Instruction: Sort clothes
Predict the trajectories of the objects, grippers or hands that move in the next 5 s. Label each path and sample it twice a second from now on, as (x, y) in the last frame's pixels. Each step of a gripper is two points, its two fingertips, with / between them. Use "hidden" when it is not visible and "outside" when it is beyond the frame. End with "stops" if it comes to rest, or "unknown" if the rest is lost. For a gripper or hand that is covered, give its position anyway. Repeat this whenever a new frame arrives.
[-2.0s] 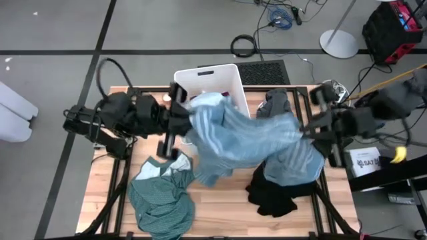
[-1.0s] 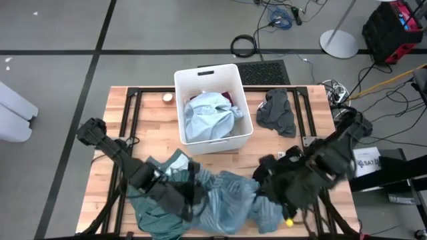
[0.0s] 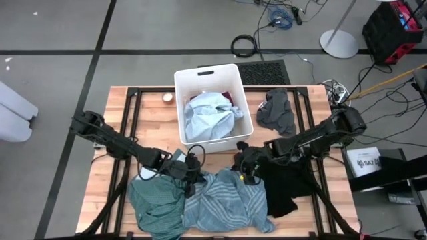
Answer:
blue striped garment: (228, 201) (227, 201) (226, 201) (226, 200) (227, 191) stops
robot's left gripper: (207, 179)/(207, 180) (207, 182)/(205, 189) (197, 175)/(196, 186) (201, 173)/(199, 185) (204, 175)/(203, 187) (213, 175)/(211, 187) (221, 179)/(220, 191) (229, 178)/(228, 189) (236, 180)/(234, 191) (236, 183)/(235, 187) (235, 183)/(235, 184)
robot's right gripper: (231, 169)/(231, 169) (231, 173)/(229, 162) (232, 181)/(230, 169) (230, 176)/(229, 173) (234, 160)/(234, 160) (231, 166)/(231, 166) (229, 178)/(229, 177) (229, 183)/(229, 182) (228, 181)/(228, 180) (228, 181)/(228, 180) (234, 179)/(233, 169)

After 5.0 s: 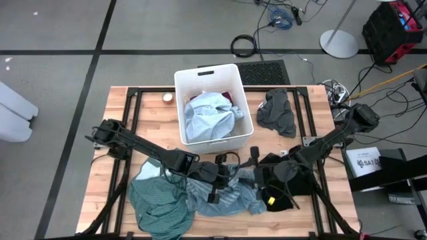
blue striped garment: (225, 190) (218, 153) (211, 117) (207, 88) (212, 88) (211, 97) (210, 103) (210, 105) stops
robot's left gripper: (235, 183)/(235, 184) (230, 170)/(230, 171) (208, 120)/(208, 121) (194, 58)/(194, 59) (215, 60)/(216, 60) (210, 80)/(210, 81) (218, 106)/(218, 107) (214, 99)/(216, 104) (202, 87)/(206, 92) (196, 112)/(196, 119) (181, 178)/(179, 184)
robot's right gripper: (234, 179)/(233, 169) (264, 175)/(262, 162) (265, 176)/(264, 163) (265, 173)/(263, 160) (262, 168)/(262, 155) (264, 166)/(264, 154) (263, 166)/(263, 153) (262, 166)/(262, 154) (262, 167)/(262, 154) (261, 168)/(261, 155) (256, 172)/(256, 160)

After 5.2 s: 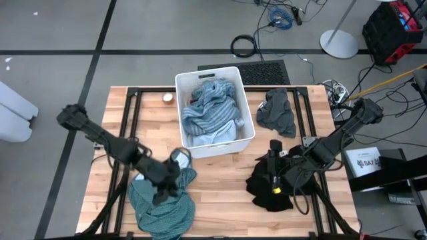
teal patterned shirt: (161, 197) (161, 197) (161, 197) (164, 194) (167, 191) (177, 190) (201, 192) (215, 192) (213, 191) (211, 191) (210, 188)
robot's left gripper: (178, 190)/(178, 196) (171, 207)/(171, 213) (175, 221)/(175, 228) (173, 213)/(173, 220) (177, 201)/(178, 203) (194, 199)/(194, 200) (210, 191)/(210, 191) (217, 178)/(217, 178) (214, 179)/(214, 179) (204, 177)/(204, 177) (211, 168)/(211, 168)
robot's right gripper: (255, 173)/(255, 161) (253, 173)/(253, 160) (253, 173)/(253, 161) (253, 173)/(253, 161) (252, 174)/(252, 161) (252, 174)/(252, 161) (252, 174)/(252, 161) (249, 187)/(246, 175) (248, 191)/(243, 180) (247, 193)/(245, 190) (239, 193)/(237, 195)

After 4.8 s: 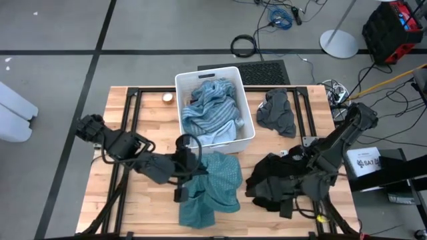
teal patterned shirt: (210, 189) (210, 187) (210, 186) (210, 186) (209, 185) (212, 181) (219, 176) (222, 173) stops
robot's left gripper: (209, 170)/(209, 170) (211, 171)/(211, 171) (210, 172)/(210, 172) (208, 174)/(208, 174) (210, 168)/(210, 168) (210, 155)/(210, 158) (208, 170)/(209, 178) (233, 199)/(234, 206) (226, 192)/(226, 198) (225, 198)/(225, 199) (226, 198)/(226, 198)
robot's right gripper: (246, 195)/(245, 195) (234, 183)/(231, 186) (236, 176)/(232, 179) (237, 170)/(234, 173) (234, 168)/(232, 170) (233, 165)/(233, 165) (254, 141)/(254, 141) (255, 136)/(255, 136) stops

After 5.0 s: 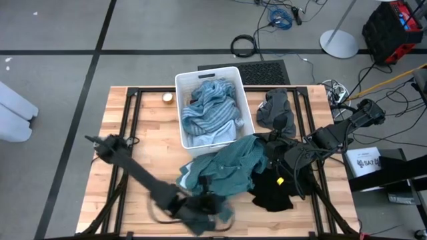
teal patterned shirt: (221, 173) (215, 175) (220, 157) (210, 141) (204, 135) (213, 174) (214, 190) stops
robot's left gripper: (226, 198)/(226, 198) (200, 185)/(200, 185) (182, 168)/(182, 168) (148, 106)/(148, 106) (149, 107)/(149, 107) (184, 213)/(184, 213) (192, 227)/(192, 227) (184, 184)/(184, 184) (191, 187)/(191, 187) (197, 184)/(199, 189) (194, 176)/(195, 184)
robot's right gripper: (253, 134)/(253, 134) (249, 136)/(249, 136) (271, 118)/(271, 118) (290, 91)/(290, 91) (259, 83)/(259, 83) (262, 163)/(262, 163) (255, 195)/(255, 195) (244, 167)/(244, 167) (238, 163)/(238, 163) (237, 166)/(238, 158) (237, 170)/(238, 158)

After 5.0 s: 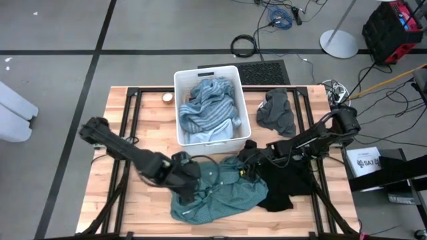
teal patterned shirt: (216, 189) (213, 191) (218, 185) (209, 186) (202, 188) (199, 189) stops
robot's left gripper: (194, 176)/(195, 184) (192, 171)/(194, 181) (190, 174)/(192, 184) (191, 174)/(192, 183) (188, 178)/(190, 187) (188, 179)/(190, 188) (186, 192)/(187, 201) (195, 196)/(194, 205) (204, 193)/(201, 201) (201, 195)/(196, 204) (202, 193)/(193, 206)
robot's right gripper: (237, 170)/(238, 158) (233, 169)/(233, 167) (247, 166)/(247, 166) (220, 180)/(220, 180) (200, 188)/(200, 187) (199, 206)/(197, 196) (204, 214)/(198, 199) (235, 202)/(229, 186) (244, 205)/(238, 189) (246, 199)/(241, 183) (247, 197)/(243, 182)

